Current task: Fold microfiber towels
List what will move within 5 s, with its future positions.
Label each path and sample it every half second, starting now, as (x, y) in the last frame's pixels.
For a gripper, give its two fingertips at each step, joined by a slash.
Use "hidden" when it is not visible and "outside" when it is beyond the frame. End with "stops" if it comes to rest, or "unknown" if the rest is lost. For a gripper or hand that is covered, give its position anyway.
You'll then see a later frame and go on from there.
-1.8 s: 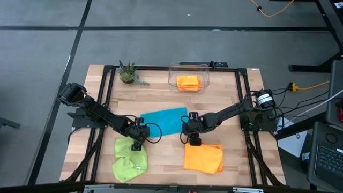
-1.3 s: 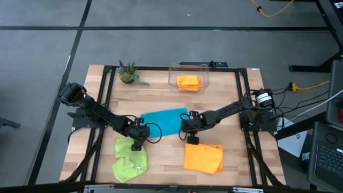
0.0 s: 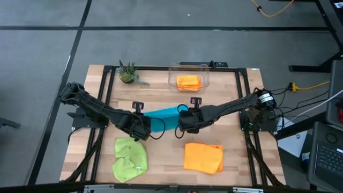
blue microfiber towel: (165, 120) (167, 124) (168, 129) (168, 124) (168, 114) (168, 115) (168, 118) stops
robot's left gripper: (143, 117)/(143, 117) (148, 119)/(148, 119) (144, 123)/(144, 123) (142, 110)/(142, 110) (142, 98)/(142, 98) (144, 111)/(144, 111) (149, 126)/(149, 126) (149, 131)/(149, 131) (148, 133)/(148, 137) (140, 120)/(140, 124) (143, 102)/(144, 107)
robot's right gripper: (189, 112)/(189, 112) (193, 112)/(193, 112) (193, 107)/(193, 107) (184, 100)/(184, 100) (184, 89)/(184, 89) (187, 102)/(187, 102) (188, 114)/(188, 114) (191, 120)/(191, 120) (192, 127)/(193, 123) (181, 126)/(182, 121) (166, 116)/(169, 113)

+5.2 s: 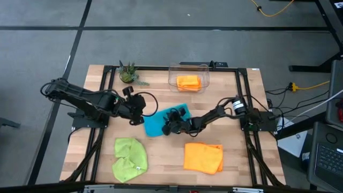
blue microfiber towel: (167, 120) (165, 128) (167, 128) (167, 128) (167, 128) (172, 124) (167, 126) stops
robot's left gripper: (144, 101)/(145, 105) (144, 101)/(146, 106) (147, 111)/(147, 116) (166, 127)/(165, 132) (173, 129)/(171, 133) (176, 124)/(176, 128) (168, 121)/(168, 124) (164, 129)/(164, 135) (159, 145)/(158, 152) stops
robot's right gripper: (163, 117)/(166, 114) (161, 131)/(160, 126) (166, 127)/(164, 122) (190, 128)/(189, 123) (206, 129)/(207, 124) (206, 128)/(207, 122) (205, 126)/(206, 121) (187, 138)/(186, 132) (175, 150)/(174, 144) (171, 155)/(170, 144) (172, 152)/(172, 144)

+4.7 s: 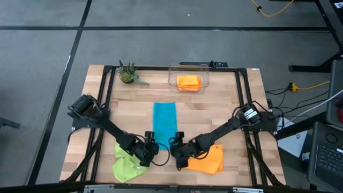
blue microfiber towel: (165, 127) (165, 127) (165, 127) (164, 133) (163, 144) (162, 141) (162, 139) (162, 138) stops
robot's left gripper: (157, 145)/(156, 152) (157, 145)/(156, 152) (157, 148)/(157, 150) (155, 156)/(155, 157) (154, 156)/(154, 156) (153, 142)/(153, 142) (155, 133)/(155, 135) (154, 127)/(154, 132) (142, 120)/(143, 125) stops
robot's right gripper: (172, 154)/(171, 143) (172, 151)/(173, 144) (173, 147)/(173, 146) (173, 154)/(173, 154) (172, 150)/(172, 150) (168, 137)/(168, 137) (169, 134)/(169, 133) (170, 132)/(171, 126) (170, 136)/(171, 130) (169, 141)/(170, 135) (172, 132)/(174, 127)

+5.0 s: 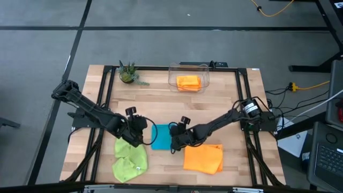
blue microfiber towel: (163, 137) (164, 137) (164, 137) (164, 137) (164, 137) (165, 137) (165, 137) (166, 141) (165, 152) stops
robot's left gripper: (143, 121)/(145, 127) (144, 122)/(145, 127) (153, 147)/(151, 152) (157, 146)/(156, 152) (156, 146)/(154, 154) (156, 144)/(154, 152) (156, 144)/(155, 151) (155, 149)/(155, 149) (154, 160)/(154, 160) (155, 162)/(155, 162) (156, 157)/(156, 157)
robot's right gripper: (172, 132)/(174, 127) (170, 135)/(172, 129) (174, 152)/(174, 145) (174, 152)/(174, 146) (174, 151)/(173, 145) (175, 151)/(175, 145) (176, 150)/(176, 145) (177, 154)/(177, 153) (177, 166)/(177, 166) (177, 167)/(177, 167) (176, 164)/(176, 163)

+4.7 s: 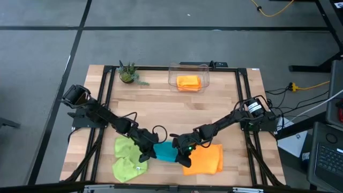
blue microfiber towel: (166, 152) (165, 152) (164, 153) (164, 153) (163, 150) (162, 148) (160, 147) stops
robot's right gripper: (176, 163)/(176, 163) (176, 163)/(176, 163) (176, 162)/(176, 162) (175, 162)/(175, 162) (172, 149)/(172, 149) (171, 141)/(171, 140) (168, 139)/(168, 139) (163, 138)/(164, 135) (161, 135)/(162, 131) (164, 152)/(165, 148) (159, 148)/(161, 144)

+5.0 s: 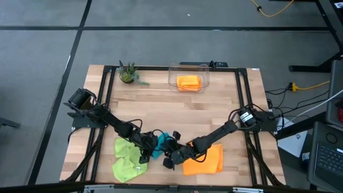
robot's left gripper: (156, 153)/(155, 156) (155, 153)/(155, 157) (152, 151)/(152, 155) (156, 148)/(156, 152) (150, 148)/(150, 152) (149, 148)/(149, 151) (150, 146)/(150, 150) (150, 145)/(149, 149) (149, 139)/(149, 143) (152, 137)/(152, 141) (153, 137)/(153, 141)
robot's right gripper: (159, 148)/(161, 144) (158, 144)/(159, 140) (158, 144)/(160, 141) (157, 145)/(158, 142) (157, 145)/(158, 141) (157, 139)/(158, 135) (164, 135)/(166, 132) (166, 133)/(168, 130) (166, 152)/(166, 147) (164, 156)/(162, 148) (163, 150)/(161, 140)

